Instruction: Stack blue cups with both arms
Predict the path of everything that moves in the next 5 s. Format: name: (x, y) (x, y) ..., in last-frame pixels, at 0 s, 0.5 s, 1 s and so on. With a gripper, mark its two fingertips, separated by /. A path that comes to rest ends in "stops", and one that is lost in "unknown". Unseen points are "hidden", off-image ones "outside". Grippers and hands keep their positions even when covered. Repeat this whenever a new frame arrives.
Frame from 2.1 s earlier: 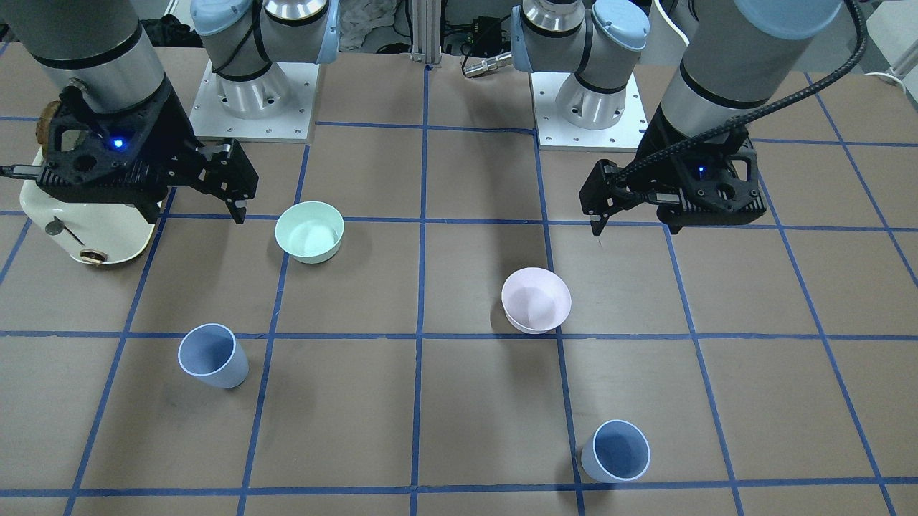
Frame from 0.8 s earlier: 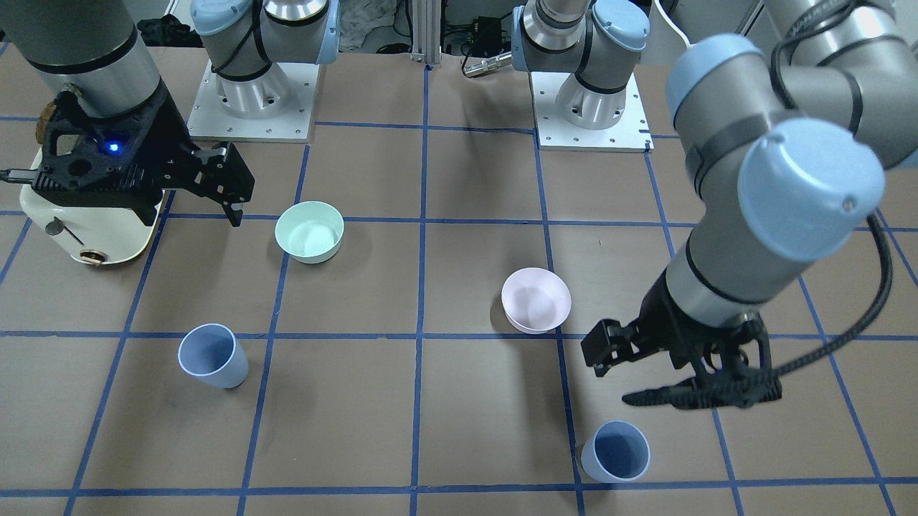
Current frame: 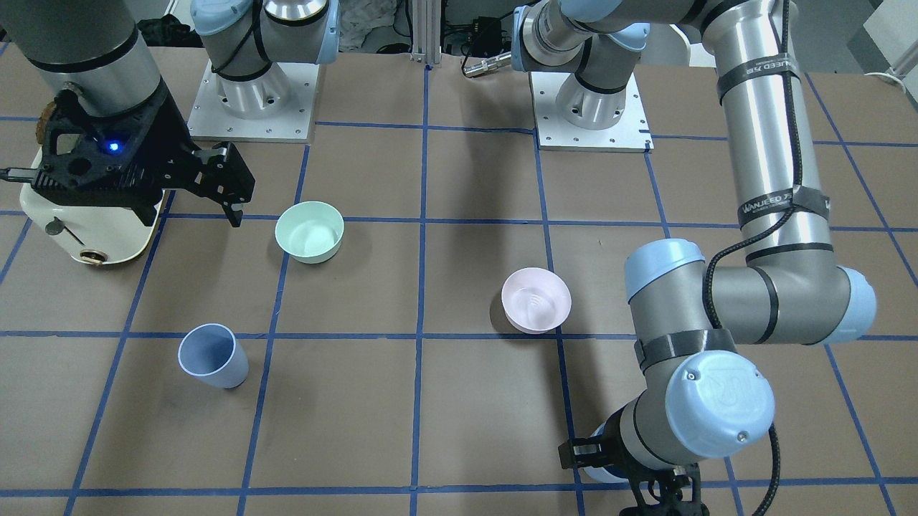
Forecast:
blue cup: (615, 453) (576, 450) (535, 445) (468, 415) (410, 390) stops
robot's left gripper: (633, 452)/(575, 459) (601, 456)/(589, 458) (508, 432)/(506, 432) (406, 398)/(403, 398) (405, 389)/(388, 392) (481, 351)/(417, 362) (561, 267)/(490, 272) (619, 236)/(551, 241) (634, 230)/(566, 235) stops
robot's right gripper: (236, 222)/(156, 220) (236, 222)/(157, 221) (236, 222)/(157, 221) (235, 221)/(156, 220) (235, 220)/(156, 219) (221, 227)/(141, 224) (171, 278)/(97, 269) (175, 340)/(106, 331) (196, 354)/(133, 346) (213, 352)/(155, 344) (206, 352)/(185, 350)

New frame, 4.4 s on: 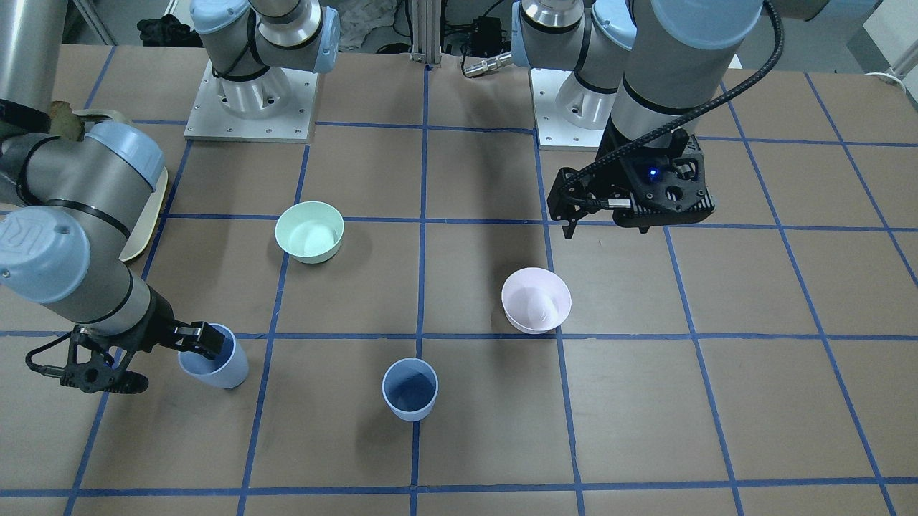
blue cup: (214, 355) (213, 355) (213, 354) (254, 356) (332, 360) (395, 371) (410, 374) stops
robot's right gripper: (211, 352)/(152, 345) (208, 352)/(179, 349) (193, 353)/(190, 353) (201, 356)/(198, 356) (318, 351)/(315, 350) (383, 361)/(380, 360) (386, 360)/(383, 360) (385, 363)/(382, 362) (387, 367)/(383, 366) (388, 380)/(341, 369) (275, 337)/(202, 333)

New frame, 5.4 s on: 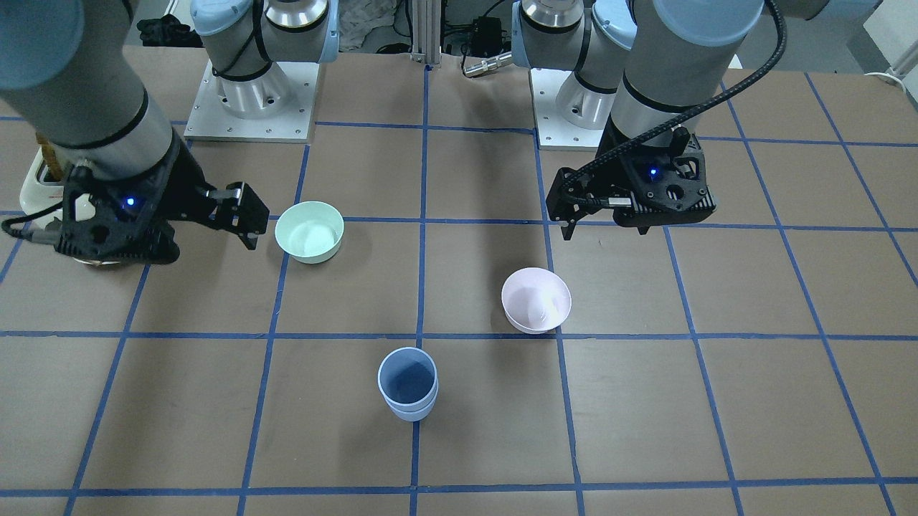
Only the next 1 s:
robot's right gripper: (251, 251)/(175, 247) (254, 209)/(179, 207) (251, 213)/(175, 213)

